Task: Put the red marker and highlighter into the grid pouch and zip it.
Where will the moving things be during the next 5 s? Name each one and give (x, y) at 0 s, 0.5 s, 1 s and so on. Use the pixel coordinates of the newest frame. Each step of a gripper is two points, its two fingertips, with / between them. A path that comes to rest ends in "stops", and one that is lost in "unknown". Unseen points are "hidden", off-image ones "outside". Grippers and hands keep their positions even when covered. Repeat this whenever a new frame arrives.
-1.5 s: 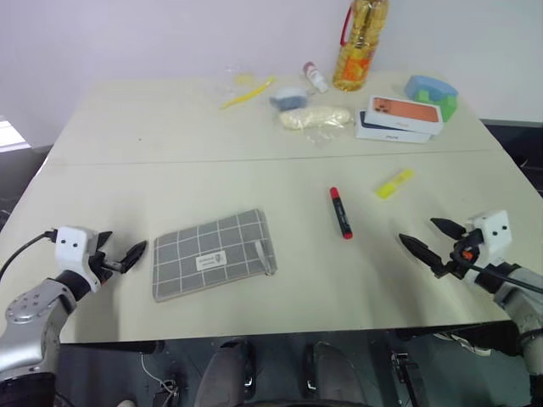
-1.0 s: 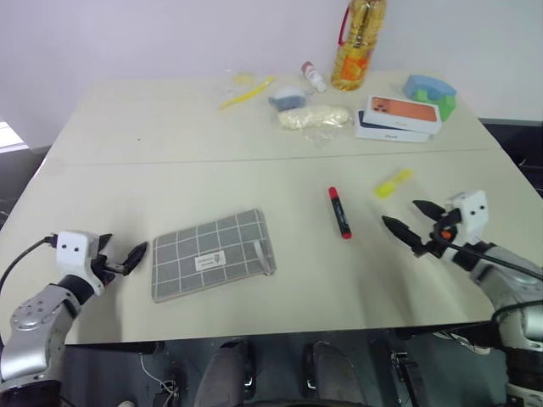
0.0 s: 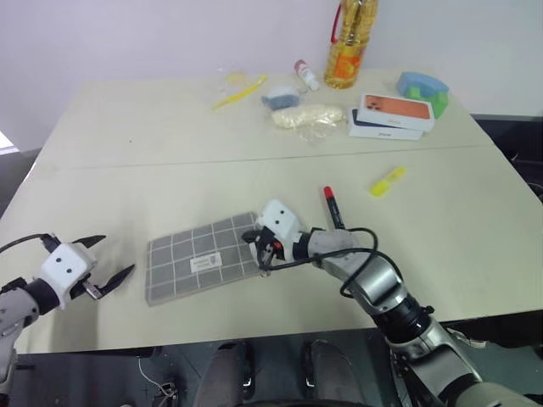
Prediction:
gray grid zipper pouch: (207, 259) (209, 256) (210, 254) (224, 229) (242, 201) (247, 200) (244, 205) (246, 201) (256, 190) (279, 169) (268, 168)
left gripper: (106, 236)/(135, 265) (140, 250)/(153, 271) (175, 264)/(172, 278) (198, 244)/(194, 254) (219, 219)/(218, 228) (225, 219)/(223, 226) (224, 222)/(222, 230) (226, 221)/(225, 228) (234, 214)/(234, 221) (245, 197)/(250, 203) (239, 188)/(243, 191)
right gripper: (254, 253)/(242, 237) (255, 252)/(244, 236) (256, 250)/(246, 235) (272, 227)/(277, 209) (289, 199)/(314, 180) (284, 198)/(310, 181) (293, 197)/(315, 178) (296, 192)/(306, 182) (285, 182)/(288, 179) (242, 182)/(245, 179) (260, 182)/(279, 162)

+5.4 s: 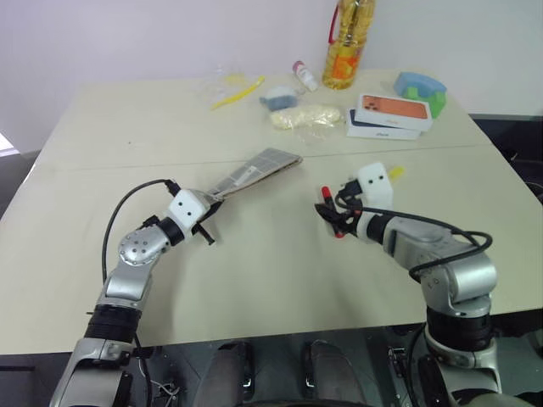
gray grid zipper pouch: (253, 173) (257, 179) (251, 174) (253, 180) (253, 180) (254, 181) (256, 191) (275, 215) (276, 204) (270, 181) (273, 182)
red and black marker: (333, 212) (333, 212) (328, 187) (317, 186) (314, 191) (311, 195) (314, 203) (284, 228) hidden hidden hidden
left gripper: (222, 196)/(225, 200) (229, 198)/(228, 206) (221, 195)/(224, 199) (222, 199)/(223, 207) (223, 200)/(225, 207) (223, 200)/(226, 208) (227, 207)/(227, 215) (247, 225)/(242, 232) (247, 215)/(243, 223) (238, 200)/(239, 207) (239, 200)/(241, 207)
right gripper: (315, 204)/(338, 194) (331, 226)/(339, 219) (338, 200)/(343, 194) (327, 199)/(333, 192) (325, 205)/(330, 198) (323, 209)/(328, 202) (325, 213)/(328, 204) (293, 231)/(294, 223) (311, 192)/(334, 162) (387, 186)/(401, 173) (380, 179)/(392, 183)

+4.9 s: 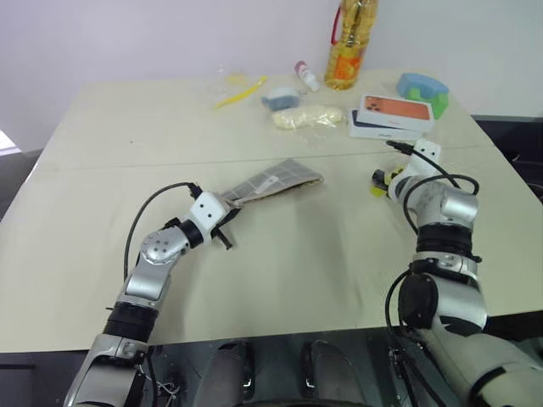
gray grid zipper pouch: (273, 182) (272, 181) (274, 182) (276, 182) (277, 184) (279, 192) (284, 204) (291, 188) (301, 169) (297, 187) (299, 205)
yellow highlighter: (388, 181) (385, 188) (357, 192) (329, 197) (319, 196) (318, 199) (303, 212) (313, 185) hidden hidden hidden
left gripper: (239, 200)/(241, 208) (239, 199)/(242, 205) (240, 199)/(243, 204) (241, 199)/(244, 204) (241, 201)/(244, 205) (246, 206)/(245, 213) (254, 211)/(250, 220) (264, 196)/(265, 203) (270, 179)/(276, 183) (275, 183)/(272, 190) (278, 195)/(271, 203)
right gripper: (380, 177)/(393, 182) (379, 188)/(390, 186) (354, 197)/(363, 189) (329, 205)/(336, 193) (321, 207)/(327, 192) (320, 208)/(324, 193) (296, 219)/(299, 201) (281, 203)/(296, 169) (271, 191)/(294, 152) (278, 213)/(297, 172) (261, 215)/(272, 189)

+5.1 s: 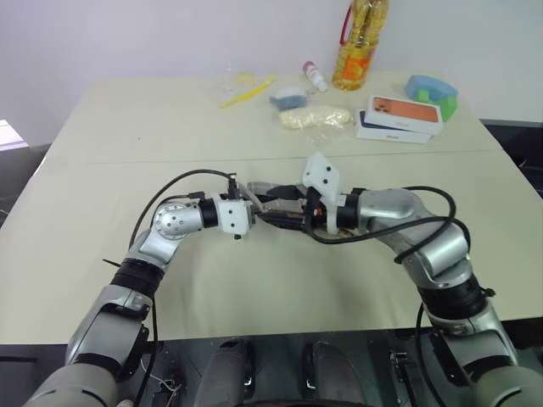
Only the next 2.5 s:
gray grid zipper pouch: (300, 208) (298, 206) (297, 207) (296, 208) (287, 203) (271, 191)
left gripper: (278, 198)/(271, 205) (274, 200)/(269, 207) (273, 202)/(269, 210) (273, 203)/(268, 211) (262, 199)/(261, 205) (235, 189)/(243, 192)
right gripper: (256, 214)/(266, 192) (272, 200)/(275, 193) (256, 215)/(260, 198) (254, 206)/(256, 199) (286, 197)/(288, 193) (324, 194)/(326, 191)

